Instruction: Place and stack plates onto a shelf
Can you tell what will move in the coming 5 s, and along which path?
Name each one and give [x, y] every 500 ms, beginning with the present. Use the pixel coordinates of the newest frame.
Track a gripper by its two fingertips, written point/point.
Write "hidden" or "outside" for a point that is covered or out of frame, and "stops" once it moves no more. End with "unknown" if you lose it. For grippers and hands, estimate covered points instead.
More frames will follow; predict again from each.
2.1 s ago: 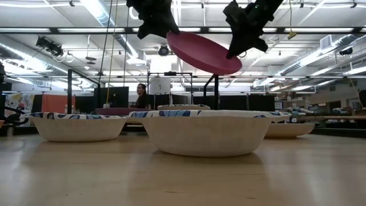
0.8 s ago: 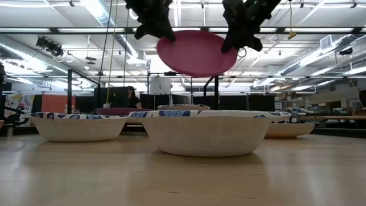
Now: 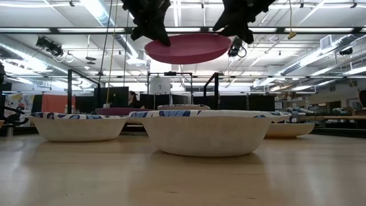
pink plate: [188, 49] [174, 49] [160, 58] [150, 65] [141, 75] [132, 82] [130, 93] [127, 100] [128, 100] [127, 104] [127, 108]
robot's left gripper: [168, 45]/[168, 45] [161, 48]/[161, 47] [152, 57]/[152, 56] [142, 65]/[142, 64] [128, 72]/[129, 71] [118, 75]/[119, 74] [118, 90]/[118, 90] [114, 94]/[115, 94] [115, 94]/[116, 94] [115, 100]/[116, 100] [113, 100]/[116, 100]
robot's right gripper: [214, 30]/[216, 38] [227, 12]/[229, 19] [243, 28]/[245, 34] [247, 33]/[249, 38] stops

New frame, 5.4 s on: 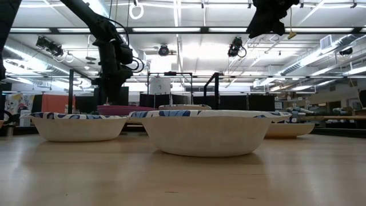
blue-patterned paper bowl: [77, 126] [77, 126] [77, 126] [77, 126] [77, 126] [77, 126] [76, 126] [74, 126] [75, 126] [79, 125] [88, 121]
robot's left gripper: [112, 101]/[117, 100] [114, 100]/[118, 98] [120, 89]/[124, 87] [136, 76]/[137, 73] [144, 68]/[142, 64] [127, 84]/[119, 81] [121, 110]/[112, 110] [116, 122]/[107, 123] [114, 122]/[110, 122] stops

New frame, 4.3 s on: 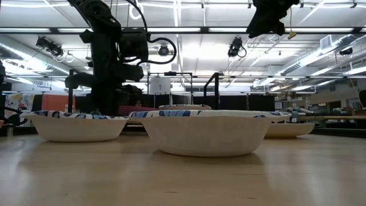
blue-patterned paper bowl: [77, 126] [81, 124] [108, 114] [163, 69] [166, 61] [167, 63] [168, 66] [169, 66] [169, 64] [170, 64] [172, 68]
robot's left gripper: [113, 122]/[111, 122] [112, 122]/[112, 122] [127, 100]/[127, 100] [160, 59]/[160, 59] [160, 50]/[160, 50] stops
robot's right gripper: [247, 32]/[249, 38] [247, 30]/[249, 36] [244, 28]/[246, 34] [218, 29]/[220, 35] [205, 37]/[208, 43] [194, 46]/[198, 51] [194, 50]/[198, 55] [195, 52]/[200, 56] [194, 50]/[197, 54] [195, 52]/[196, 52] [195, 52]/[195, 52]

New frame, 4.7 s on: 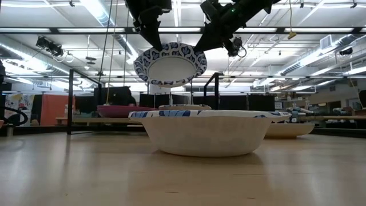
blue-patterned paper bowl: [170, 65] [173, 70] [175, 76] [177, 82] [178, 85] [179, 89] [180, 91] [181, 92] [182, 93] [183, 95] [184, 102]
robot's left gripper: [160, 50]/[160, 50] [158, 51]/[159, 51] [138, 44]/[139, 43] [135, 23]/[136, 21] [129, 32]/[129, 31] stops
robot's right gripper: [195, 52]/[196, 52] [196, 52]/[196, 52] [198, 54]/[198, 54] [197, 68]/[197, 68] [200, 76]/[200, 76] [200, 78]/[200, 78] [200, 77]/[200, 77] [201, 79]/[202, 79] [200, 78]/[202, 80] stops

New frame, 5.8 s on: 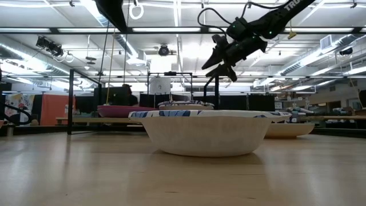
orange plate: [1, 124] [1, 124] [1, 124] [1, 124] [1, 124] [1, 124] [4, 126] [11, 132] [9, 128] [10, 104] [40, 61]
robot's left gripper: [125, 33]/[124, 31] [105, 16]/[100, 10] [80, 5]/outside [39, 74]/[22, 70] [16, 112]/outside [11, 132]/outside [11, 134]/outside [4, 133]/outside outside outside [73, 58]/[72, 57]
robot's right gripper: [202, 68]/[205, 75] [202, 51]/[205, 58] [203, 29]/[204, 40] outside/[208, 12] outside/[210, 8] stops

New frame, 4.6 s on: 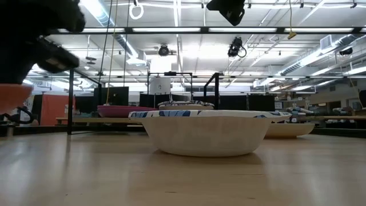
orange plate: [11, 98] [47, 52] [99, 63] [127, 80] [127, 88] [127, 96] [127, 102] [126, 107] stops
robot's left gripper: [6, 97]/[3, 97] [90, 53]/[89, 52] [131, 61]/[130, 60] [129, 70]/[129, 70] [123, 79]/[123, 79] [123, 88]/[123, 88] [123, 88]/[124, 88] [121, 88]/[122, 88] [121, 88]/[122, 88] [133, 85]/[135, 84] [150, 77]/[151, 75]
robot's right gripper: outside/[209, 8] outside/[209, 8] outside/[210, 8] outside/[210, 8] outside/[210, 8] outside/[210, 8] outside/[210, 8] outside/[210, 8] outside/[210, 8] [210, 5]/[207, 20] [211, 30]/[208, 43]

